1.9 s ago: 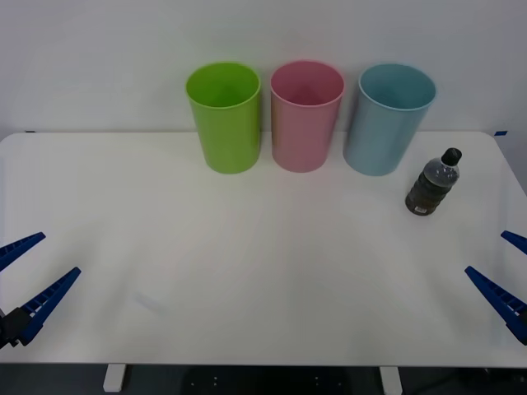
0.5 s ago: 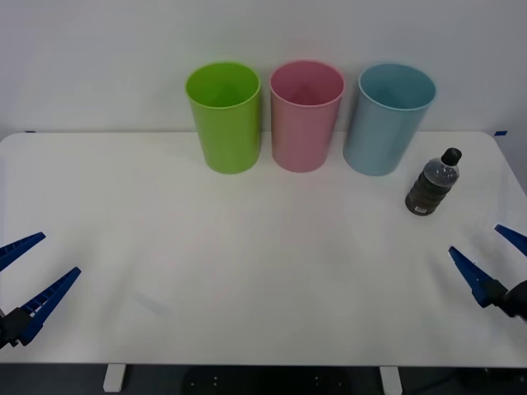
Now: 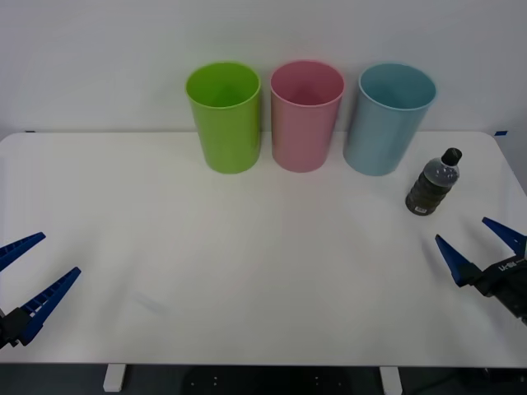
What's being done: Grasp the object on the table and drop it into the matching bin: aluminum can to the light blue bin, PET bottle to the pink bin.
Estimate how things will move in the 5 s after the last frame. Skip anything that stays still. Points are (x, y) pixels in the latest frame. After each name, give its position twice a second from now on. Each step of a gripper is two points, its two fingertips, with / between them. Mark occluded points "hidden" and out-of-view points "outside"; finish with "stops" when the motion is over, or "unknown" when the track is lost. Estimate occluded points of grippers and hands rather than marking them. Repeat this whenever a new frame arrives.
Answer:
PET bottle with dark label and black cap: (433, 183) (433, 183) (433, 183) (433, 183) (433, 183) (433, 183) (435, 182) (436, 181) (435, 179) (425, 159) (414, 128)
robot's right gripper: (441, 237)/(483, 221) (426, 220)/(468, 208) (414, 203)/(456, 194) (404, 190)/(445, 182) (401, 186)/(442, 179) (408, 184)/(434, 179) (415, 180)/(425, 178) (419, 179)/(429, 177) (417, 178)/(426, 176) (404, 163)/(412, 161) (388, 125)/(398, 122)

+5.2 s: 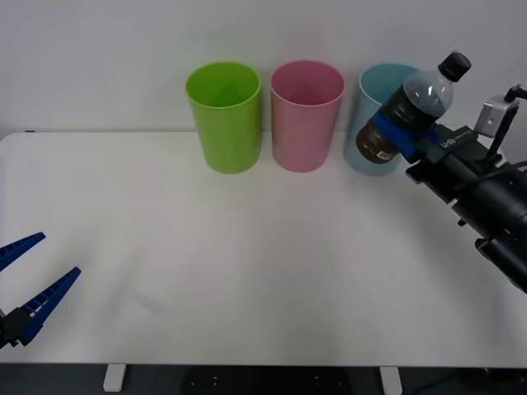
PET bottle with dark label and black cap: (409, 111) (398, 76) (380, 55) (354, 42) (328, 37) (314, 38) (307, 97) hidden hidden hidden hidden
robot's right gripper: (382, 109)/(391, 105) (372, 75)/(381, 72) (355, 54)/(364, 51) (333, 42)/(342, 40) (309, 37)/(320, 36) (298, 39)/(308, 36) (284, 42)/(320, 33) (285, 41)/(329, 32) (301, 50)/(347, 37) (323, 75)/(369, 57) (353, 118)/(399, 94)

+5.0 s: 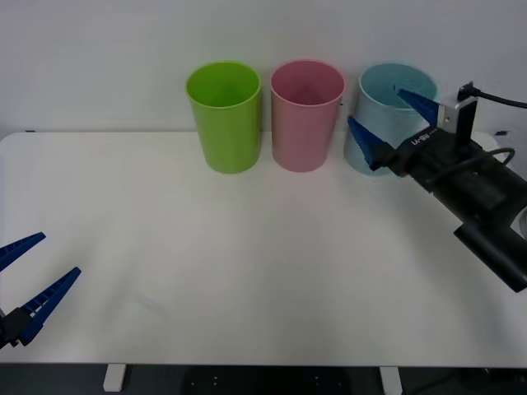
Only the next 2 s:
robot's right gripper: (353, 118)/(399, 94) (387, 161)/(432, 132) (429, 201)/(477, 169) (459, 240)/(509, 207) (459, 254)/(507, 220)

